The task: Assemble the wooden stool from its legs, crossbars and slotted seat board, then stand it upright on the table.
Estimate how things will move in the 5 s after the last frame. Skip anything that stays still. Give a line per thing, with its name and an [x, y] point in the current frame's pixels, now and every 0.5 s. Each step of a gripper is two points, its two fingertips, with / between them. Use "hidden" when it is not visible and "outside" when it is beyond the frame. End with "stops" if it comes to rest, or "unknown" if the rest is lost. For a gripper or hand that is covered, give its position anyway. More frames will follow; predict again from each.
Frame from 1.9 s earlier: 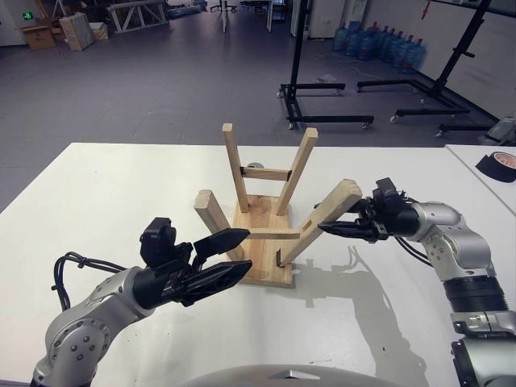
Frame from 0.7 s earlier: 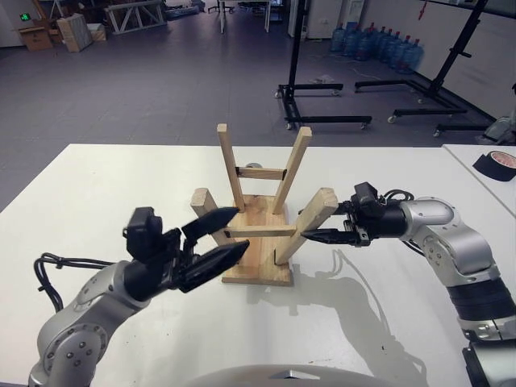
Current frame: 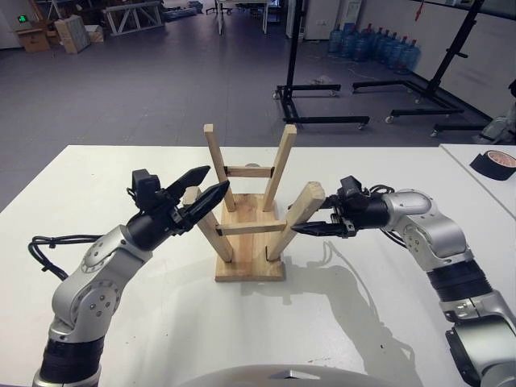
wooden stool: [251, 218] [268, 215] [267, 216] [272, 217] [273, 217] [273, 217] [272, 219] [272, 217] [273, 216] [261, 217] [262, 216]
left gripper: [210, 167]/[230, 182] [243, 183]/[262, 202] [239, 170]/[254, 188] [250, 163]/[262, 178] [248, 156]/[259, 169] [241, 150]/[252, 164] [244, 155]/[257, 169] [247, 169]/[262, 186] [248, 177]/[264, 195] [253, 179]/[270, 198] [246, 181]/[264, 197]
right gripper: [287, 207]/[290, 228] [293, 228]/[289, 253] [310, 249]/[306, 278] [299, 253]/[291, 288] [290, 213]/[280, 255] [299, 162]/[279, 199] [287, 171]/[274, 200] [293, 152]/[270, 188] [371, 53]/[324, 88] [319, 119]/[288, 148] [290, 129]/[264, 151]

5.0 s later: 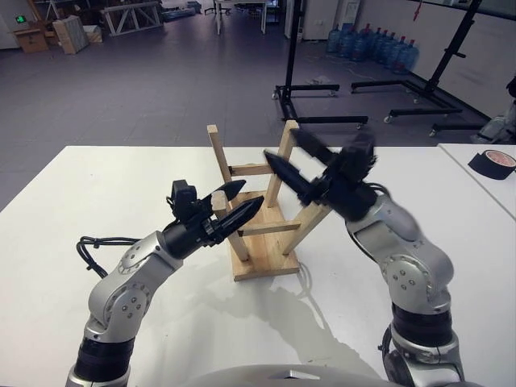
wooden stool: [262, 216] [266, 214] [269, 212] [261, 212] [255, 213] [250, 216] [247, 218] [246, 218] [248, 215] [252, 212] [252, 211]
left gripper: [246, 181]/[264, 197] [256, 187]/[273, 205] [263, 191]/[280, 211] [260, 190]/[277, 212] [257, 193]/[274, 216] [256, 203]/[271, 226] [250, 197]/[264, 224] [237, 182]/[251, 213] [215, 173]/[230, 196] [208, 174]/[223, 194] [211, 181]/[225, 200]
right gripper: [290, 129]/[264, 151] [331, 116]/[312, 131] [356, 113]/[344, 123] [320, 146]/[304, 163] [296, 168]/[278, 190] [291, 174]/[275, 198] [301, 185]/[285, 210] [309, 200]/[295, 225] [289, 217]/[275, 239] [294, 223]/[282, 246] [295, 236]/[282, 261]

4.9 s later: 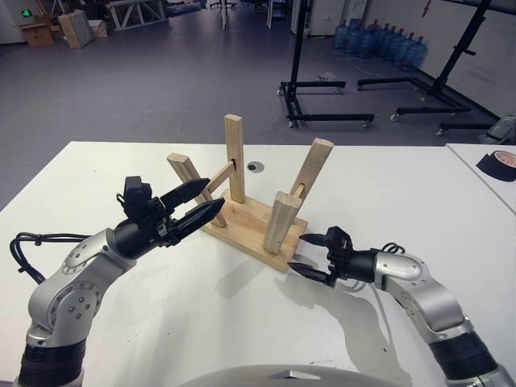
wooden stool: [252, 211] [252, 211] [252, 209] [255, 237] [257, 265] [261, 272] [261, 270] [261, 270] [263, 269] stops
left gripper: [210, 180]/[225, 199] [213, 185]/[227, 202] [213, 185]/[228, 202] [226, 185]/[245, 208] [240, 185]/[262, 213] [231, 182]/[253, 212] [160, 270]/[167, 309] [174, 300]/[176, 342] [191, 300]/[192, 338] [202, 297]/[203, 331] [211, 299]/[211, 324]
right gripper: [299, 236]/[287, 264] [277, 235]/[263, 252] [278, 237]/[268, 244] [289, 255]/[280, 262] [299, 272]/[293, 279] [318, 264]/[311, 272] [353, 284]/[350, 305] [337, 298]/[332, 329] [326, 303]/[322, 330] [321, 307]/[318, 327] [316, 310]/[315, 325]

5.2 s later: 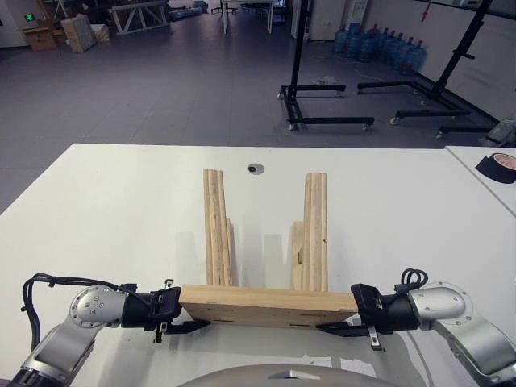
wooden stool: [267, 272] [272, 272] [285, 273] [289, 259] [271, 206] [270, 184] [274, 194] [272, 189] [270, 185] [267, 180] [267, 180]
left gripper: [210, 308]/[211, 322] [213, 310]/[214, 324] [221, 318]/[224, 336] [202, 282]/[209, 295] [186, 201]/[191, 194] [197, 177]/[201, 165] [211, 172]/[219, 162] [189, 158]/[212, 155] [167, 145]/[206, 149] [131, 113]/[177, 118] [136, 139]/[174, 147]
right gripper: [317, 311]/[315, 327] [321, 310]/[319, 325] [355, 307]/[353, 325] [369, 294]/[368, 306] [340, 229]/[337, 224] [338, 163]/[335, 151] [337, 172]/[331, 161] [350, 158]/[327, 154] [362, 145]/[322, 147] [393, 98]/[343, 97] [406, 139]/[360, 140]

